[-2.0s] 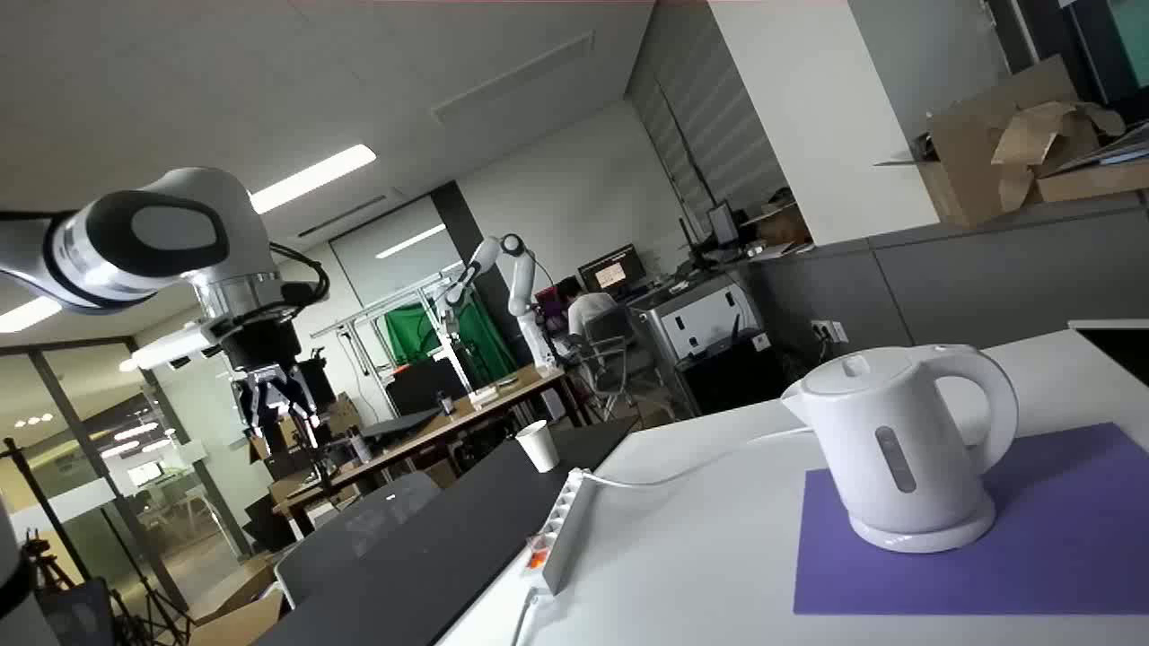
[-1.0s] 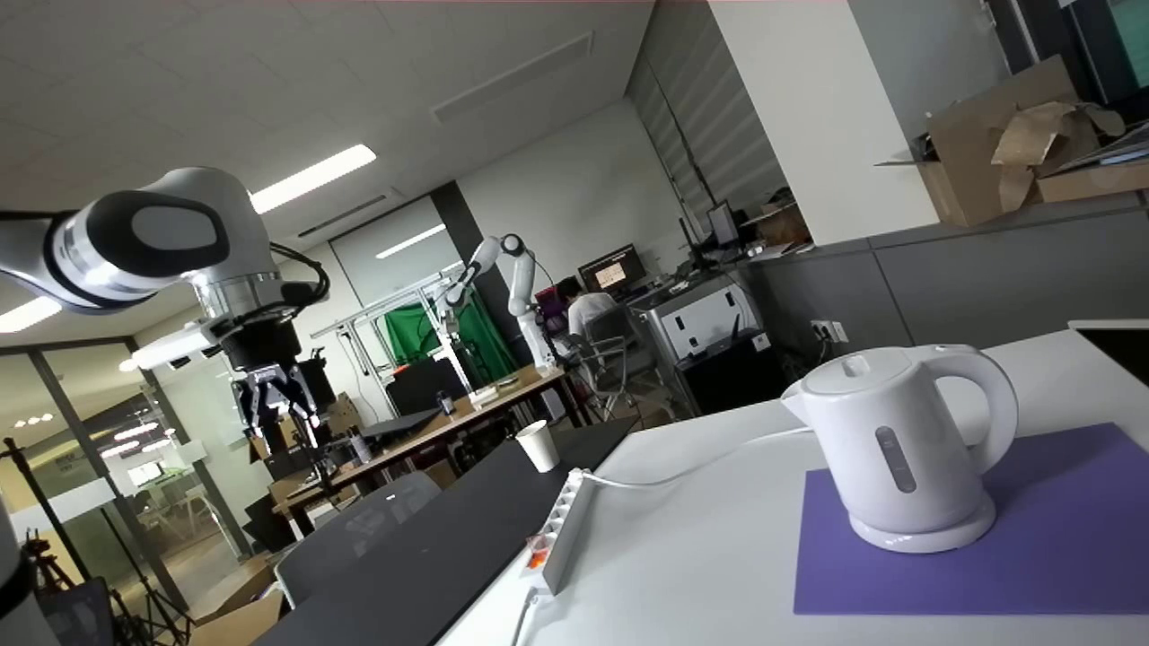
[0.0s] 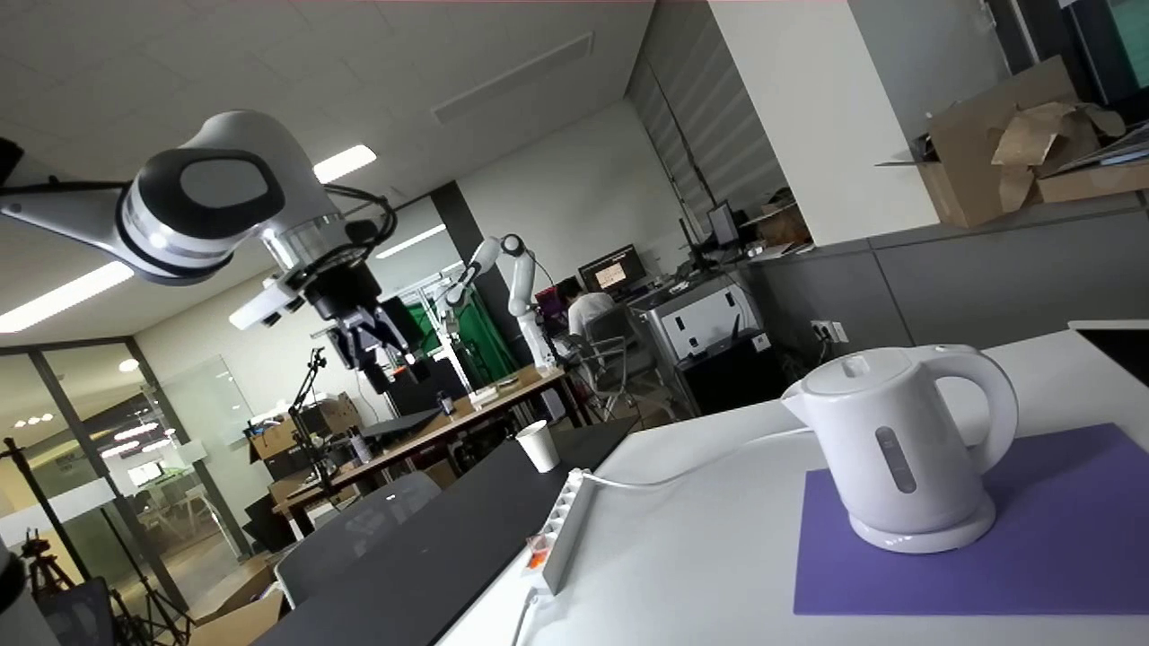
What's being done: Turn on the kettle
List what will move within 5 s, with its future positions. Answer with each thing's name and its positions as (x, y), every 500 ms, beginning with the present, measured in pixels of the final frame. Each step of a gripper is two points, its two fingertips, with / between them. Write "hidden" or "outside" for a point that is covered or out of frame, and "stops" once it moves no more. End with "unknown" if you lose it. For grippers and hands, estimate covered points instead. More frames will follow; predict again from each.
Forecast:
gripper: (421, 379)/(385, 390) (516, 337)/(482, 346) (536, 322)/(502, 330) (536, 323)/(502, 331) (536, 323)/(502, 331) (582, 285)/(545, 296) (742, 161)/(694, 184) (874, 126)/(811, 141) (920, 169)/(857, 170) (917, 168)/(855, 169) (919, 196)/(865, 190)

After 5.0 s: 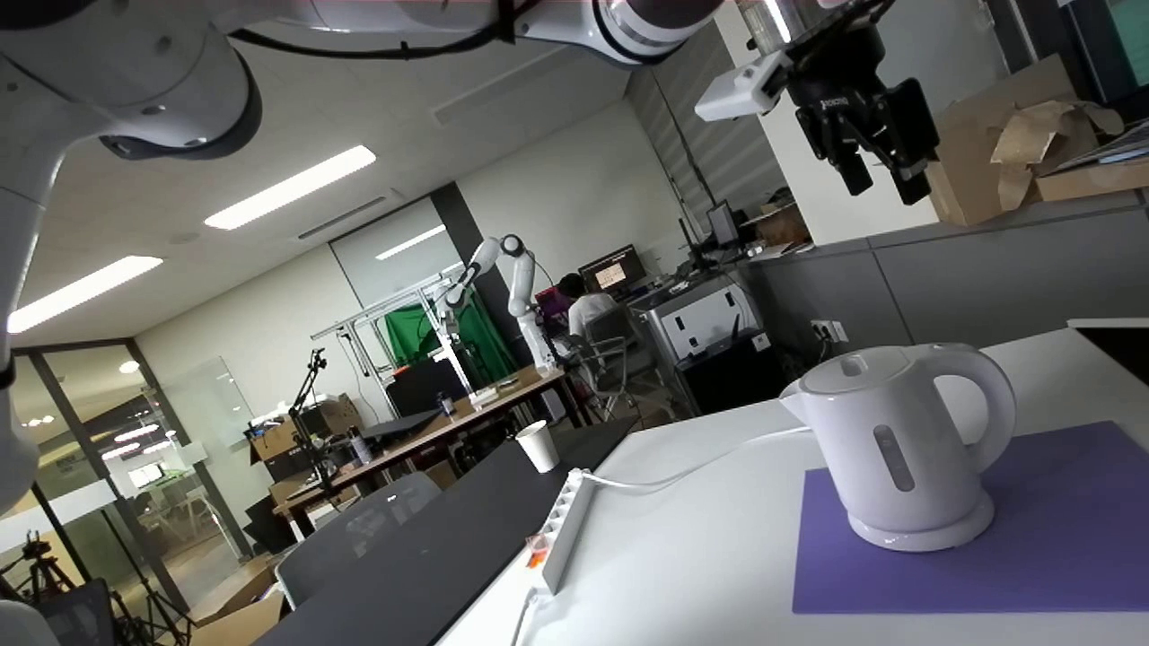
gripper: (919, 196)/(865, 190) (924, 243)/(902, 234) (935, 271)/(934, 271) (968, 306)/(968, 306) (986, 321)/(985, 321) (981, 326)/(980, 325) (982, 335)/(981, 335) (979, 340)/(978, 340) (980, 319)/(979, 319) (973, 227)/(952, 227) (965, 204)/(913, 210)

